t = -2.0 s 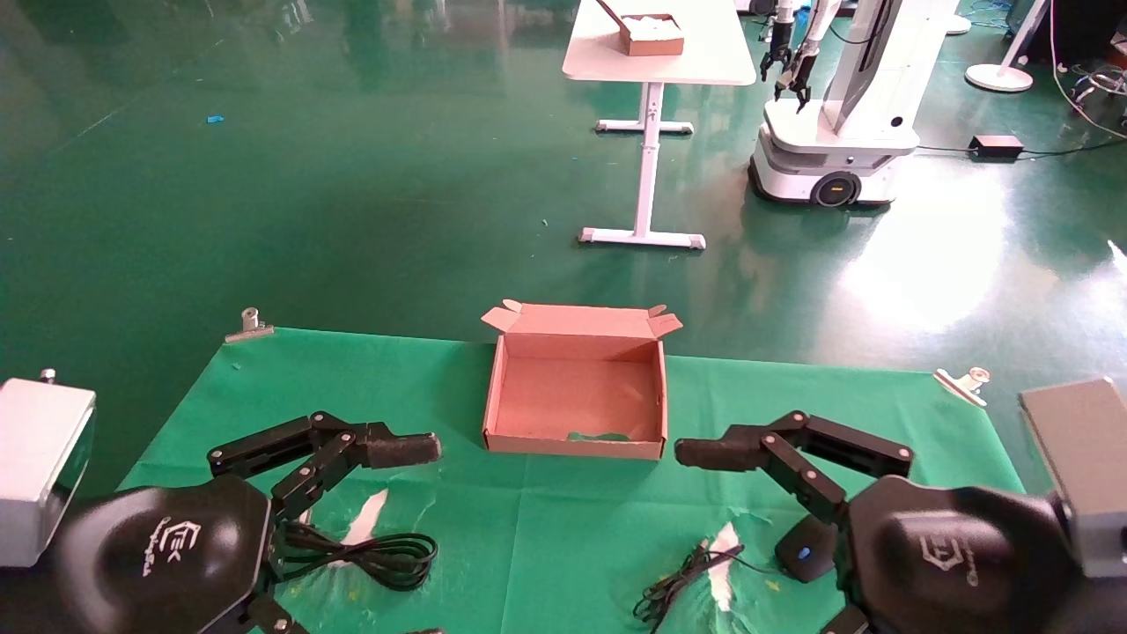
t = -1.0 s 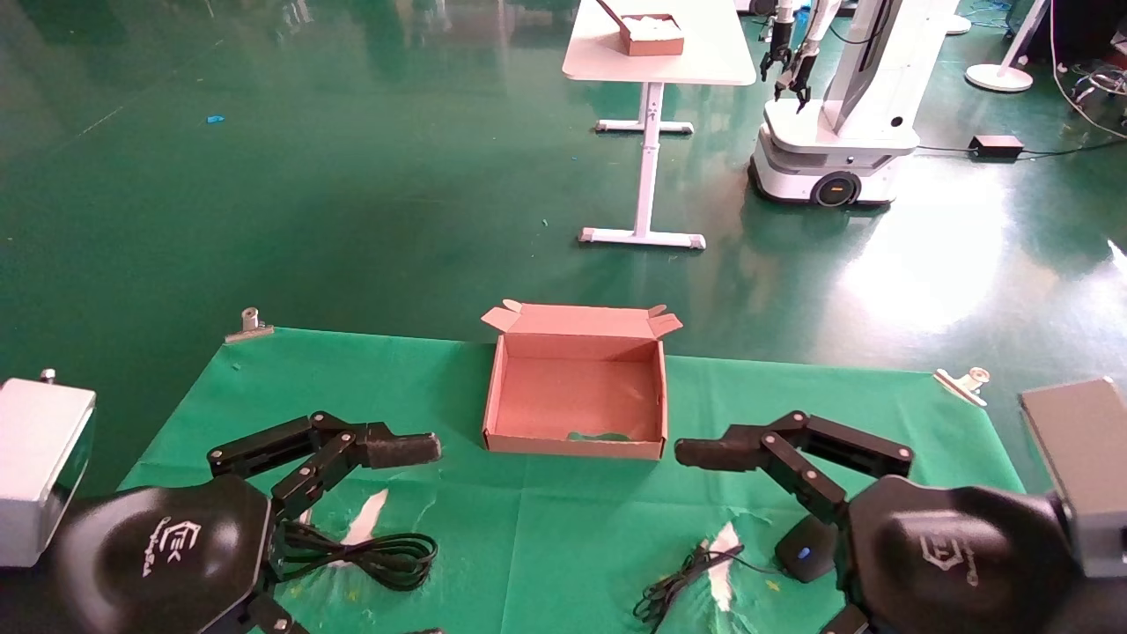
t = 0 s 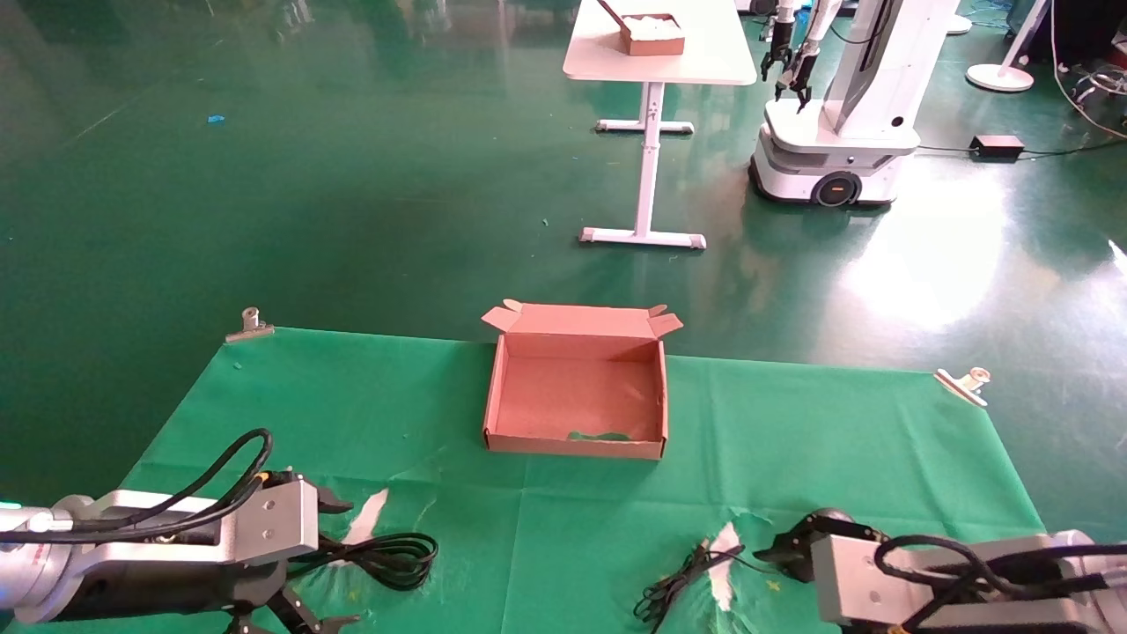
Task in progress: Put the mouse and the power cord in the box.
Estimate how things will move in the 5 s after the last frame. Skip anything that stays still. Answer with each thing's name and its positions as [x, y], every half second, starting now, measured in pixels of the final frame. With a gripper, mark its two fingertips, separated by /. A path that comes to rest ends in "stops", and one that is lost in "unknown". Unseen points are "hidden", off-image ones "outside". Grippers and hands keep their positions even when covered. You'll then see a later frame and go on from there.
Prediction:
black coiled power cord: [349, 557] [349, 557] [346, 552] [344, 548] [343, 546] [343, 546] [344, 539] [346, 529] [347, 518] [420, 464] [494, 410]
black wired mouse: [810, 546] [810, 546] [810, 546] [810, 546] hidden hidden hidden hidden [810, 557] [799, 512] [789, 468]
robot's left gripper: [351, 613]/[352, 526] [357, 583]/[353, 509] [353, 558]/[349, 491] [349, 547]/[346, 481] [350, 546]/[346, 481] [350, 546]/[346, 481] [350, 546]/[347, 482] [352, 540]/[349, 488] [354, 526]/[352, 501] [354, 510]/[354, 501] [391, 429]/[388, 420]
robot's right gripper: outside/[762, 558] outside/[773, 545] outside/[787, 544] outside/[783, 540] [739, 592]/[735, 512] [692, 587]/[689, 514] [688, 586]/[687, 519] [685, 575]/[685, 528] [683, 561]/[683, 542] [688, 545]/[688, 539] [737, 455]/[738, 450]

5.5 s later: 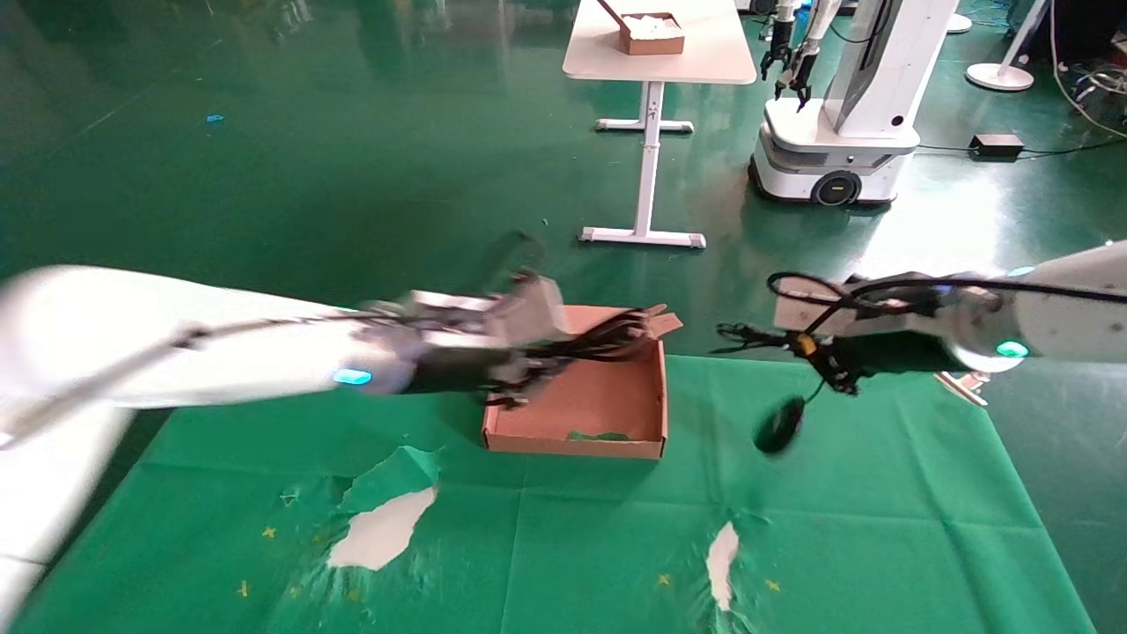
black coiled power cord: [567, 356] [574, 379] [586, 419] stops
black wired mouse: [778, 424] [912, 442] [798, 345] [771, 391] [634, 380] [620, 389] [613, 394] stops
robot's left gripper: [542, 368]/[541, 358] [564, 380]/[565, 371] [557, 377]/[557, 360] [422, 326]/[409, 288] [327, 318]/[298, 266] [327, 322]/[296, 265] [325, 322]/[294, 265] [326, 323]/[294, 266] [326, 323]/[294, 266] [326, 323]/[294, 266] [339, 342]/[307, 287]
robot's right gripper: [794, 349]/[795, 344] [843, 308]/[845, 302] [824, 270]/[826, 264] [751, 271]/[752, 265] [610, 266]/[610, 261] [563, 329]/[562, 323] [608, 351]/[607, 346] [605, 355]/[604, 341] [596, 398]/[597, 360] [576, 463]/[593, 401] [578, 488]/[606, 413]

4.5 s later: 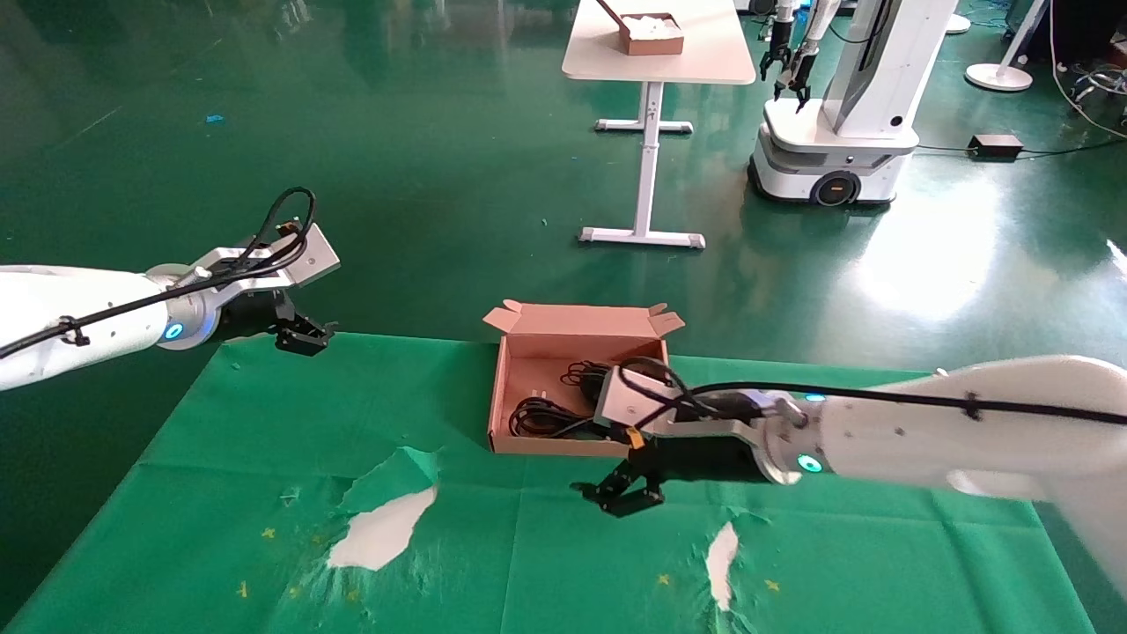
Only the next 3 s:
robot's left gripper: [326, 323]/[294, 266] [339, 342]/[307, 287] [403, 417]/[369, 366] [459, 465]/[426, 408] [476, 507]/[451, 426] [431, 617]/[427, 468] outside/[418, 482]
robot's right gripper: [576, 463]/[593, 401] [578, 488]/[606, 413] [621, 522]/[647, 421] [684, 602]/[694, 453] stops

